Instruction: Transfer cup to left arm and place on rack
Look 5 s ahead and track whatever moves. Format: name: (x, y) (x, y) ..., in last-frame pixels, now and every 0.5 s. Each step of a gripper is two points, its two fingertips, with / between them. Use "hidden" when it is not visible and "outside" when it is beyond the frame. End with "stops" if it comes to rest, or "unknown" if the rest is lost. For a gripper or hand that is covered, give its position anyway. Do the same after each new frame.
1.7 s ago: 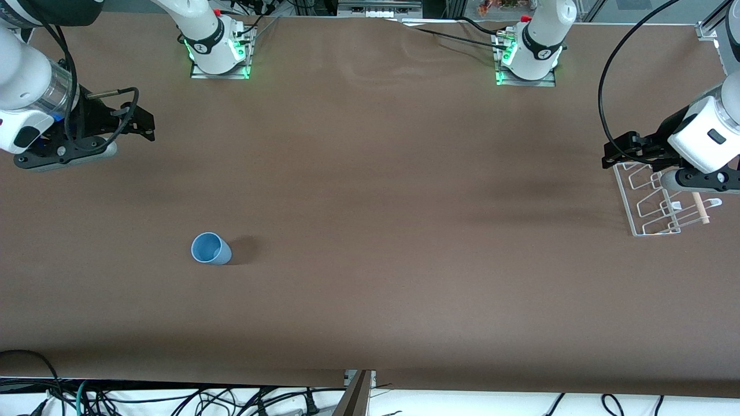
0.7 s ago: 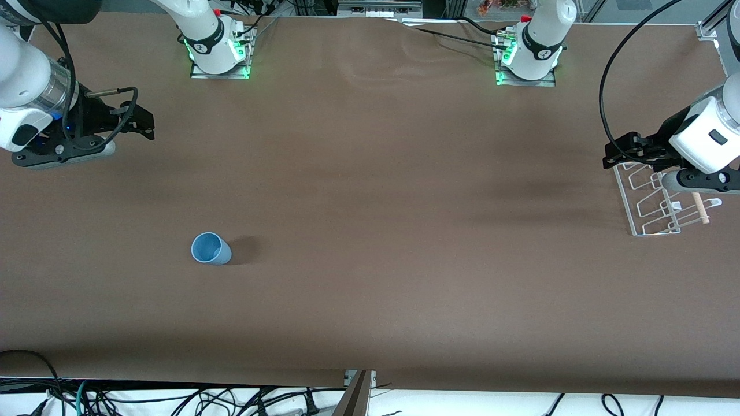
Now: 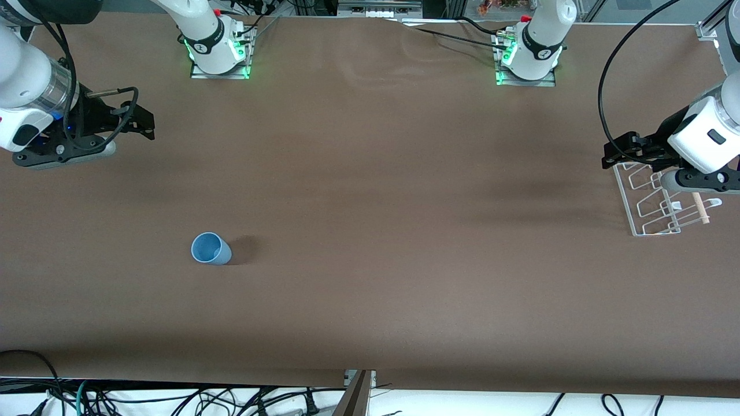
blue cup: (210, 248) (210, 248) (210, 248) (210, 248) (210, 248) (210, 248) (210, 248) (222, 245) (284, 227) (371, 200) (420, 187)
robot's left gripper: (604, 163)/(650, 166) (603, 164)/(649, 167) (603, 165)/(649, 167) (602, 165)/(648, 168) (601, 165)/(647, 168) (591, 164)/(637, 168) (583, 164)/(628, 169) (575, 160)/(617, 175) (558, 152)/(591, 180) (526, 142)/(545, 183) (490, 147)/(497, 191)
robot's right gripper: (104, 144)/(150, 136) (105, 145)/(151, 137) (105, 148)/(151, 139) (130, 181)/(171, 174) (154, 226)/(190, 221) (168, 252)/(202, 247) (181, 257)/(211, 253) (202, 252)/(207, 251) (252, 234)/(254, 234) (361, 192)/(362, 193) (420, 175)/(421, 177)

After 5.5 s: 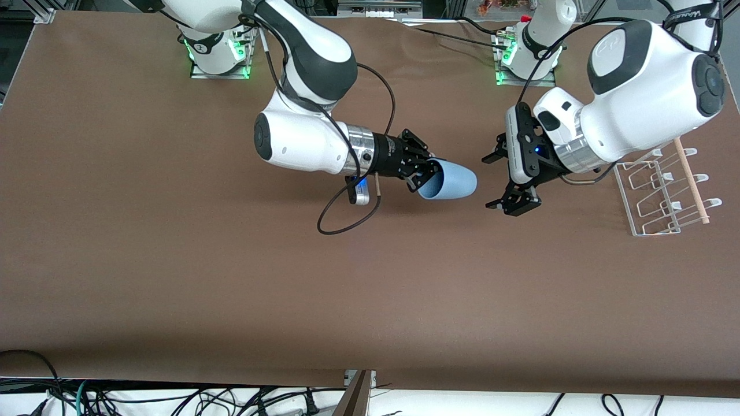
blue cup: (446, 180) (451, 177) (456, 174) (458, 174) (460, 175) (490, 181) (558, 198) (641, 205) (704, 198) (705, 189) (710, 163)
robot's left gripper: (484, 164)/(488, 205) (464, 164)/(468, 203) (456, 164)/(460, 200) (455, 167)/(459, 197) (458, 168)/(462, 198) (486, 171)/(492, 201) (562, 187)/(571, 216) (647, 189)/(658, 218) (698, 189)/(701, 219) (712, 180)/(703, 209) (720, 154)/(713, 183)
robot's right gripper: (445, 164)/(445, 166) (455, 160)/(455, 162) (458, 158)/(459, 160) (459, 158)/(459, 160) (432, 157)/(438, 187) (333, 163)/(342, 207) (260, 160)/(278, 192) (174, 162)/(210, 167) (130, 162)/(174, 156) (123, 164)/(168, 158) (90, 161)/(138, 157)

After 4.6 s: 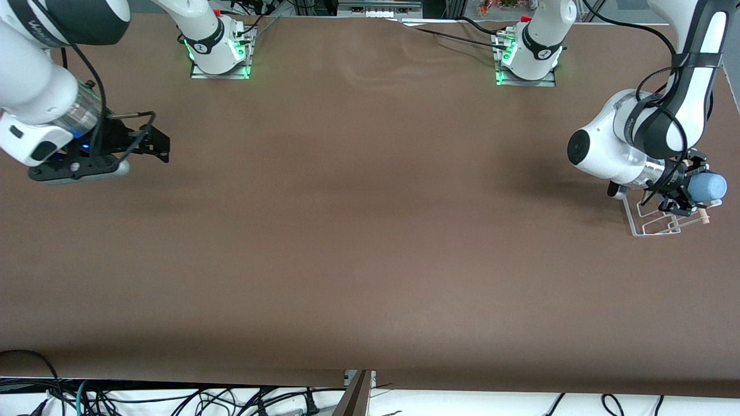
blue cup: (704, 187) (711, 159) (697, 150) (688, 145) (679, 144) (670, 145) (659, 152) (643, 163) stops
robot's left gripper: (713, 178)/(705, 206) (721, 151)/(715, 179) (707, 141)/(702, 167) (697, 137)/(694, 163) (691, 135)/(688, 160) (681, 136)/(679, 161) (675, 135)/(674, 165) (671, 144)/(674, 175) (664, 140)/(688, 170) (641, 151)/(678, 179) (602, 154)/(653, 164)
robot's right gripper: (118, 164)/(164, 159) (90, 160)/(138, 157) (112, 155)/(160, 149) stops

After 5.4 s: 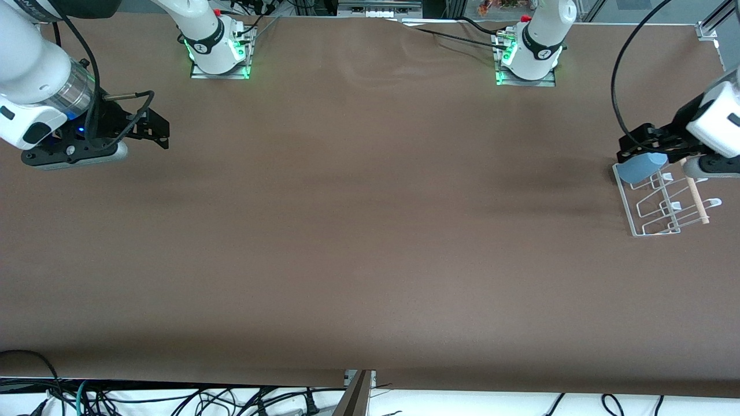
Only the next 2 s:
robot's left gripper: (620, 158)/(666, 158) (623, 149)/(670, 148) (627, 130)/(674, 129) (621, 130)/(668, 129) (617, 135)/(663, 135)

